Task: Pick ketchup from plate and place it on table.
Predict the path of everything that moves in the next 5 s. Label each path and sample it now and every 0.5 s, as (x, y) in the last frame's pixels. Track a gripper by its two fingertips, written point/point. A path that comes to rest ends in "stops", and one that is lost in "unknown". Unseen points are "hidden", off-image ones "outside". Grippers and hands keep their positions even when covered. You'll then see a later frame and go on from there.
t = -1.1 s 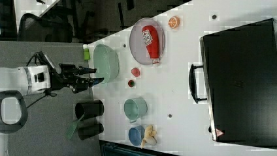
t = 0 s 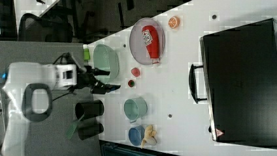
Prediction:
red ketchup bottle: (151, 43) (151, 43) (151, 43) (151, 42) (150, 42) (150, 42) (145, 45) (134, 54) (122, 64) (136, 78) (165, 93)
black robot gripper: (120, 87)/(110, 73) (132, 76)/(124, 67) (144, 64)/(139, 61) (152, 56)/(147, 55) (153, 50)/(149, 50) (154, 44)/(150, 45) (151, 44)/(146, 46) (140, 54)/(135, 56) (129, 64)/(124, 66) (141, 79)/(136, 79) (170, 94)/(165, 93)

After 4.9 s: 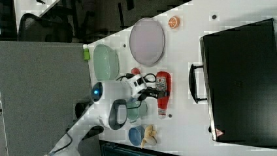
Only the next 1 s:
black robot gripper: (168, 94)/(163, 92) (170, 93)/(165, 93) (160, 87)/(155, 90)

